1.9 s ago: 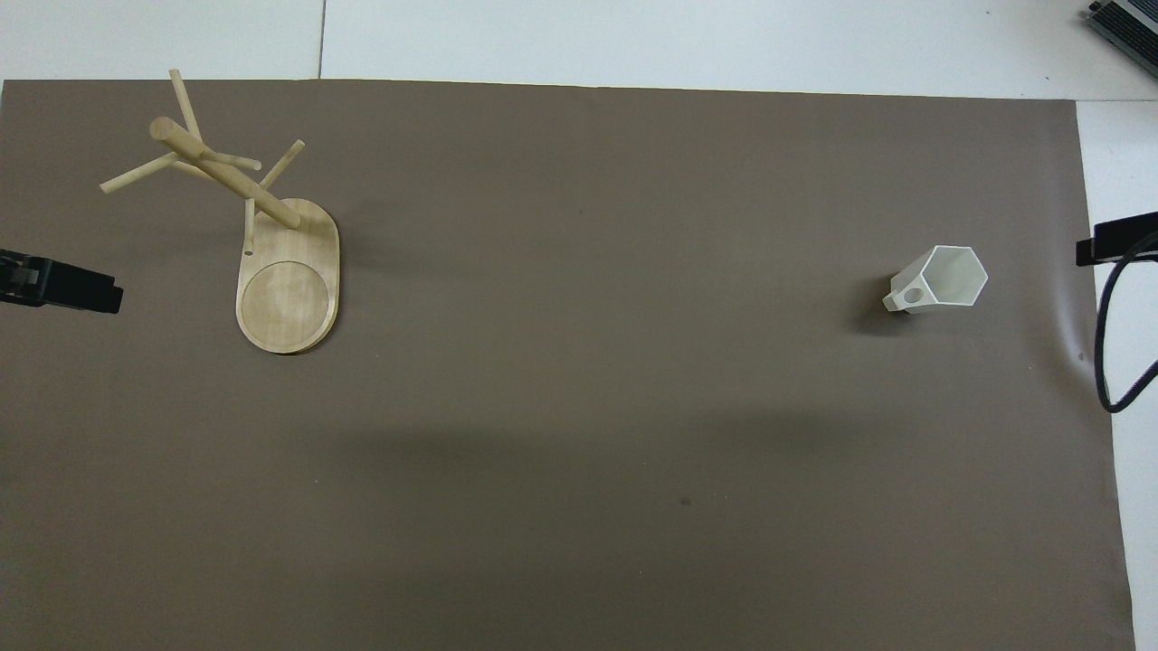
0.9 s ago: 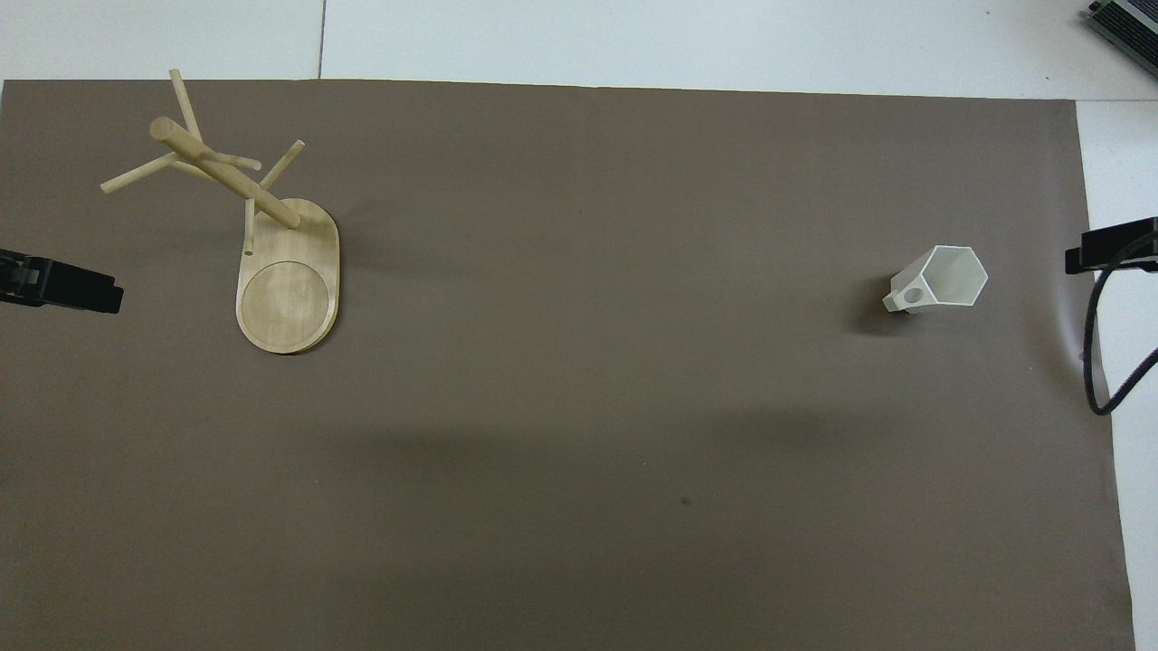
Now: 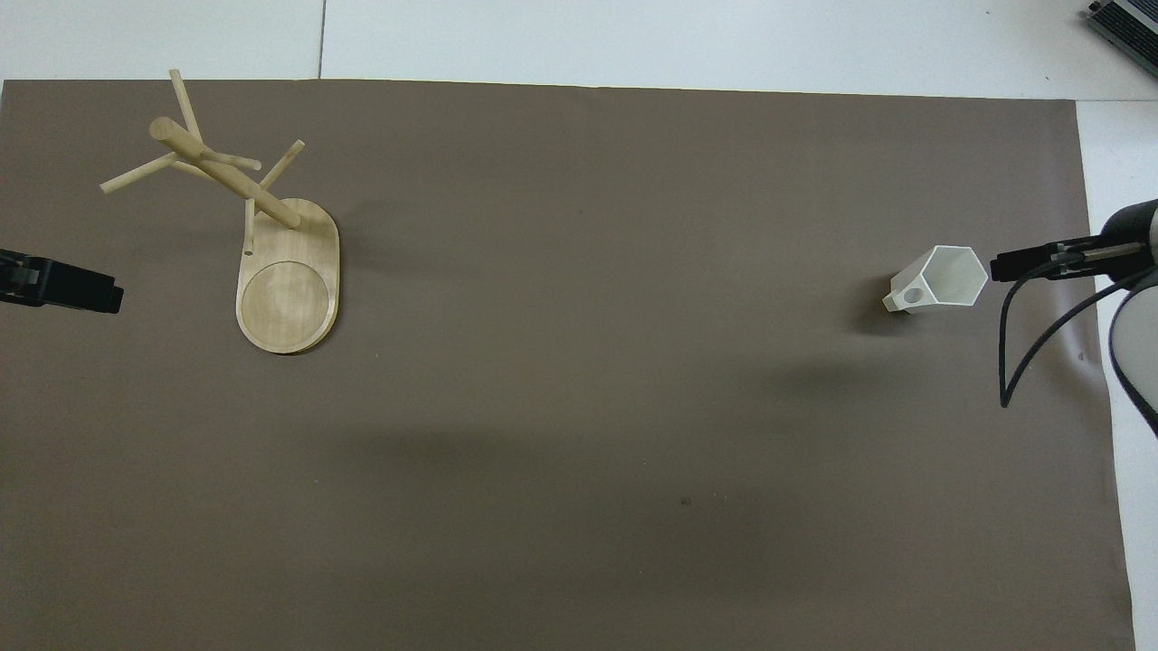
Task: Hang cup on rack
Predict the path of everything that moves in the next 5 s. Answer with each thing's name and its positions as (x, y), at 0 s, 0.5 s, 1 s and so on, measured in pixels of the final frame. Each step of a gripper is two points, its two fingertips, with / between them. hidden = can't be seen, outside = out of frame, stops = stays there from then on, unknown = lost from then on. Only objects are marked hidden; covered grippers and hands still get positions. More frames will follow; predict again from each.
white faceted cup: (939, 280) (939, 280) (939, 280) (939, 280) (939, 280) (939, 280) (939, 275) (940, 258) (922, 242) (830, 228) (719, 221)
robot's left gripper: (108, 298)/(2, 283) (108, 298)/(1, 283) (108, 298)/(1, 283) (108, 298)/(1, 283) (108, 301)/(2, 286) (108, 302)/(2, 288) (106, 302)/outside (106, 301)/outside (113, 300)/(7, 284) (114, 299)/(8, 283) (133, 328)/(38, 298)
robot's right gripper: (1079, 260)/(997, 269) (1047, 253)/(975, 271) (1020, 256)/(952, 273) (1016, 261)/(950, 277) (1003, 269)/(943, 276) (988, 271)/(949, 275) (969, 271)/(965, 271) (975, 260)/(972, 260) (973, 238)/(970, 239) (888, 235)/(884, 235) (744, 239)/(740, 238)

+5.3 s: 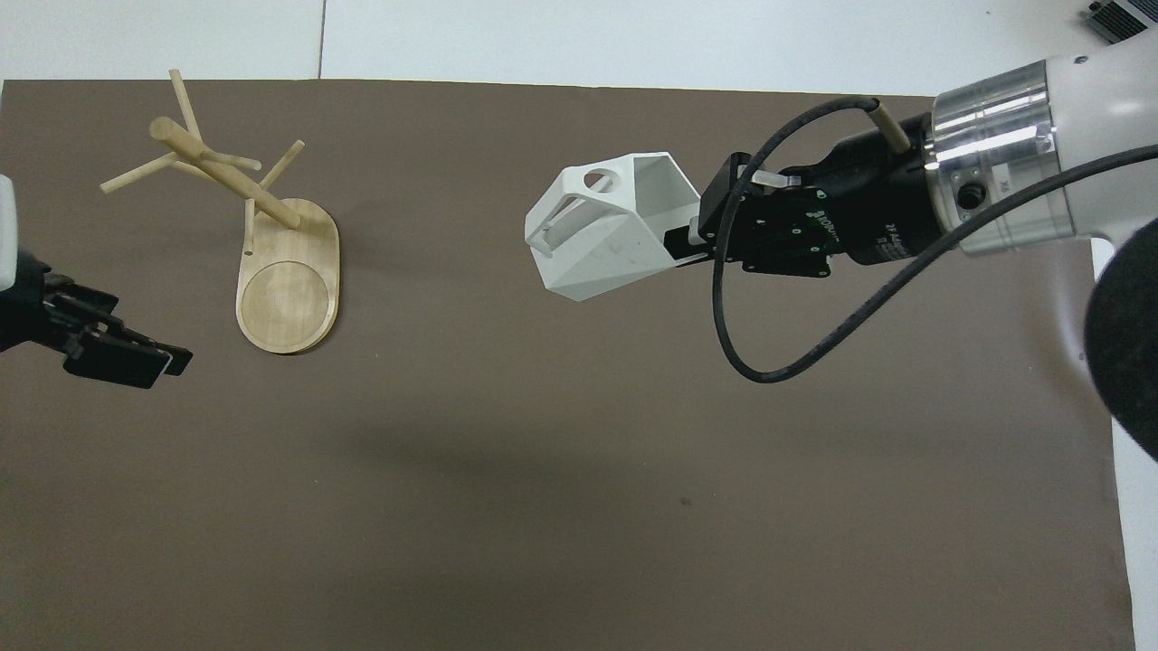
white faceted cup: (615, 224) (537, 232) (459, 250) (407, 254) (378, 250) (370, 245) (357, 238) stops
robot's left gripper: (177, 357)/(106, 308) (207, 380)/(174, 295) (272, 393)/(256, 299) (320, 407)/(311, 315) (328, 389)/(320, 299) (324, 359)/(317, 269) (317, 346)/(313, 250) stops
robot's right gripper: (668, 249)/(665, 247) (583, 261)/(580, 258) (521, 286)/(517, 284) (453, 282)/(450, 280) (439, 283)/(435, 280) (430, 279)/(427, 277) (414, 277)/(410, 274) stops

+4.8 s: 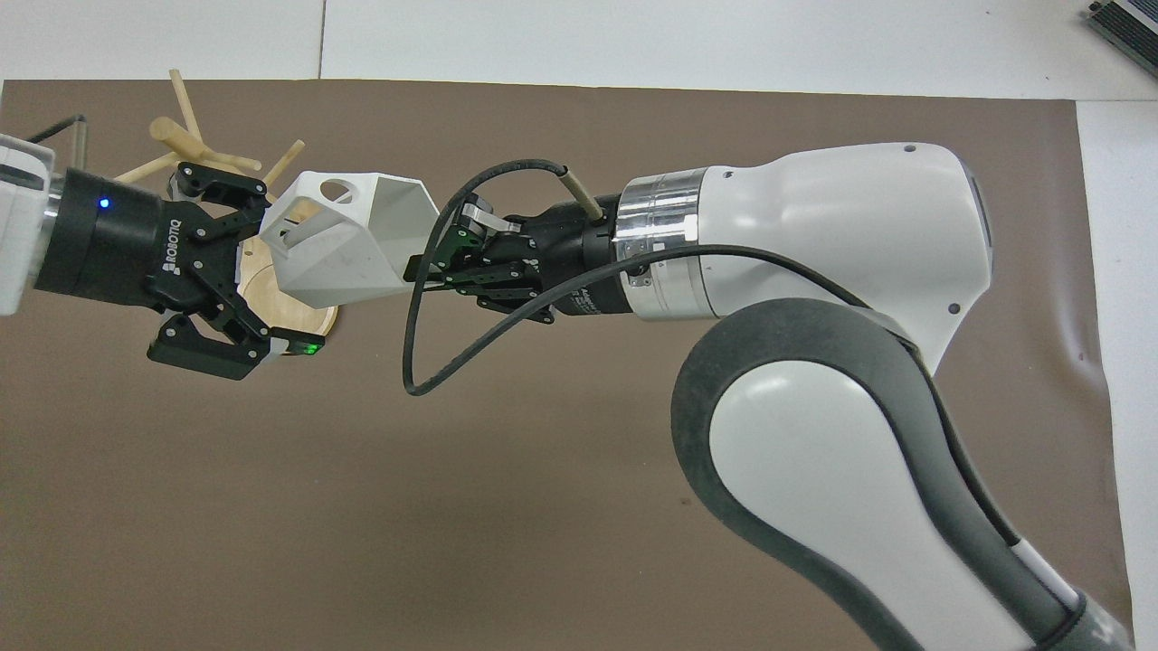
white faceted cup: (351, 237) (351, 239) (346, 240) (335, 244) (329, 247) (323, 250) (319, 255) (311, 265) (313, 265) (331, 250) (331, 227)
robot's left gripper: (316, 338)/(315, 242) (308, 334)/(306, 239) (314, 337)/(313, 243) (327, 339)/(327, 244) (328, 329)/(328, 251) (327, 326)/(327, 257) (325, 330)/(325, 262) (316, 342)/(316, 277) (305, 337)/(295, 279) (355, 311)/(320, 267) (338, 291)/(294, 254)
robot's right gripper: (414, 275)/(410, 272) (413, 276)/(410, 274) (410, 277)/(407, 274) (396, 283)/(393, 280) (390, 289)/(386, 287) (388, 291)/(384, 288) (388, 291)/(382, 286) (418, 305)/(364, 259) (436, 308)/(362, 244) (475, 282)/(400, 223) (579, 228)/(508, 171)

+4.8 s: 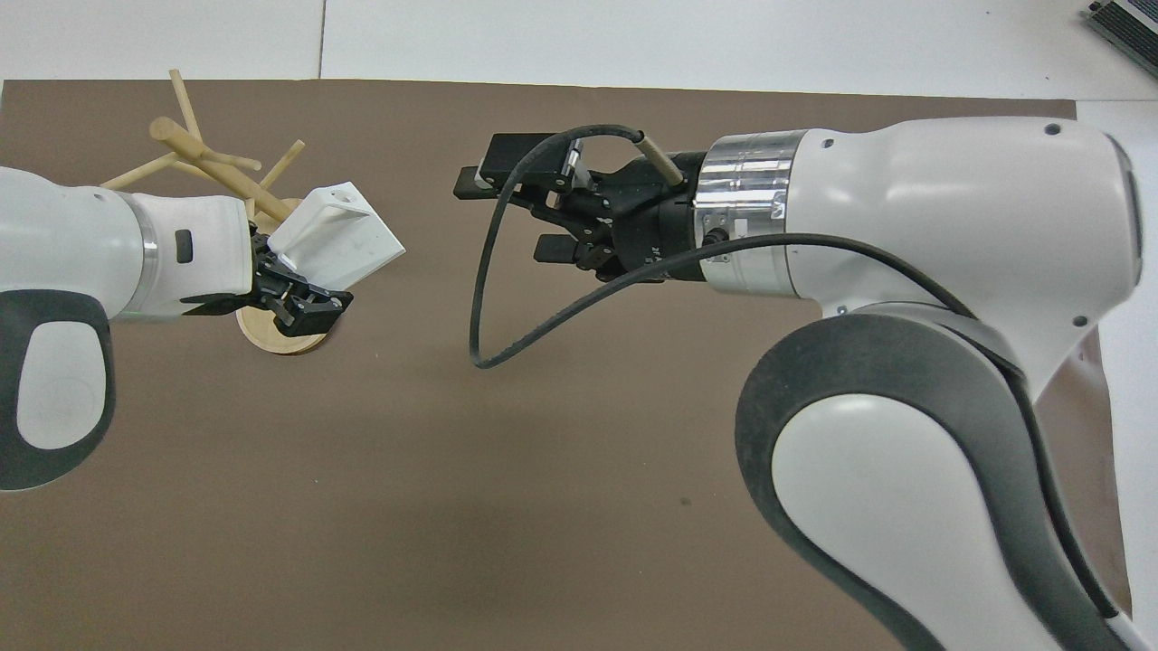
white faceted cup: (337, 239) (320, 201) (306, 186) (310, 190) (299, 187) (282, 185) (269, 186) (261, 186) (258, 169) (259, 170) (261, 179)
robot's left gripper: (345, 299)/(303, 260) (339, 261)/(289, 233) (334, 238)/(281, 220) (340, 234)/(289, 224) (334, 231)/(283, 227) (322, 226)/(272, 228) (312, 221)/(266, 231) (307, 217)/(263, 232) (309, 214)/(262, 234) (305, 208)/(243, 229) (237, 269)/(151, 272)
robot's right gripper: (534, 246)/(463, 186) (675, 210)/(601, 165) (852, 201)/(773, 197) (971, 247)/(886, 260) (1024, 273)/(930, 291) (1067, 274)/(970, 289) (1085, 266)/(986, 279) (1070, 268)/(974, 273) (1072, 271)/(979, 272) stops

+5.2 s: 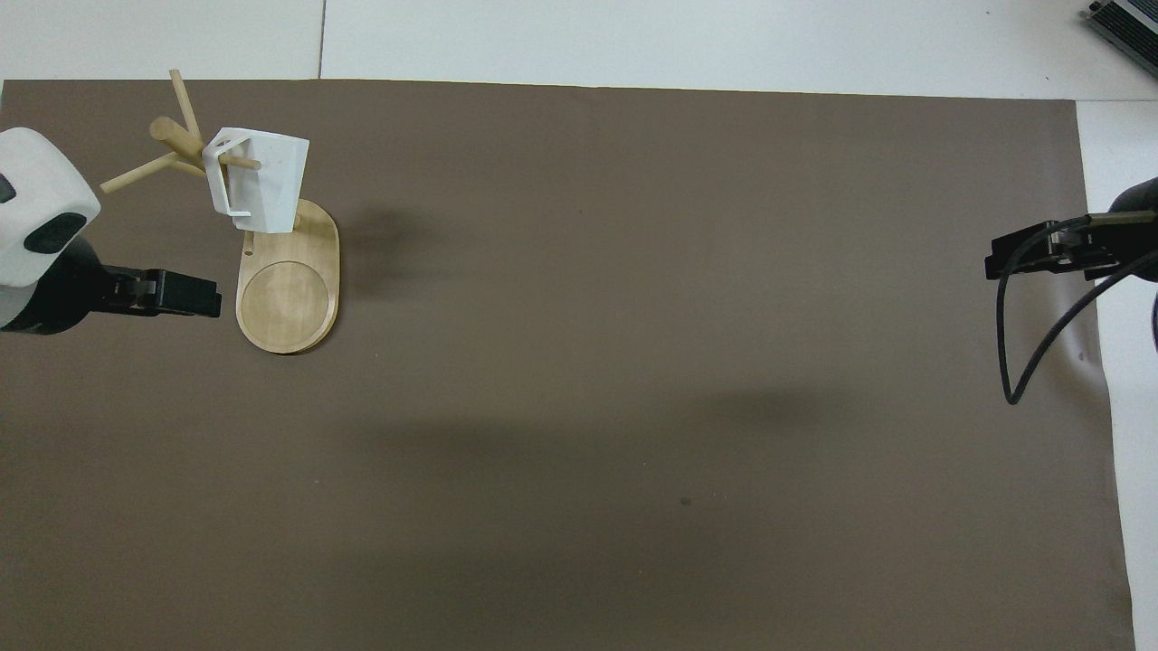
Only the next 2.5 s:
robot's left gripper: (215, 299)/(122, 297) (172, 308)/(70, 299) (151, 309)/(50, 285) (134, 314)/(34, 288) (96, 311)/outside (108, 312)/(7, 290)
robot's right gripper: (1087, 269)/(993, 268) (1096, 257)/(1003, 256) (1106, 258)/(1013, 255) stops

